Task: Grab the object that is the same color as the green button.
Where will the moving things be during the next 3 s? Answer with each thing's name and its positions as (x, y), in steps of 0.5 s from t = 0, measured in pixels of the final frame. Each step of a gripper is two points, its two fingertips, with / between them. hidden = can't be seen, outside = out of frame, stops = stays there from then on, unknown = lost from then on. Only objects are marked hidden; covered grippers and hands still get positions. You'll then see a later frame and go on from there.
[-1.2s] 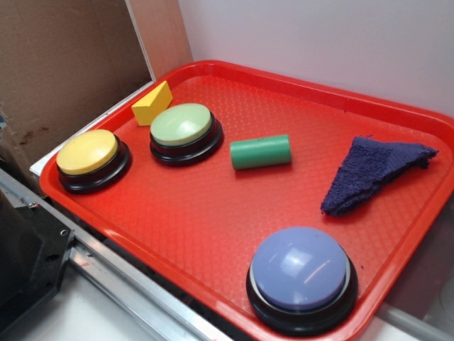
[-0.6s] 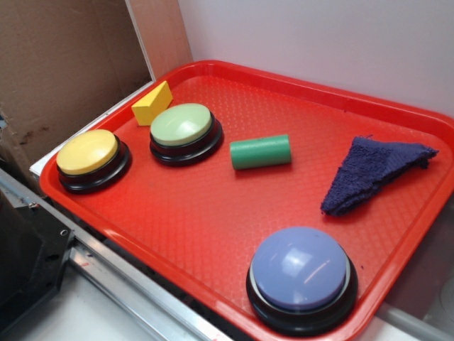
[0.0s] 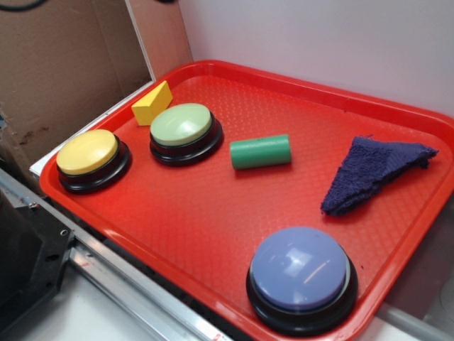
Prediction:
green cylinder: (260, 152) (260, 152) (260, 152) (260, 152) (260, 152) (251, 134) (197, 77)
robot's right gripper: outside (182, 30)/(211, 56) (173, 45)/(197, 77) (207, 90)/(227, 120) (240, 143)/(256, 175) (248, 152)/(259, 176) (190, 82)/(216, 100)

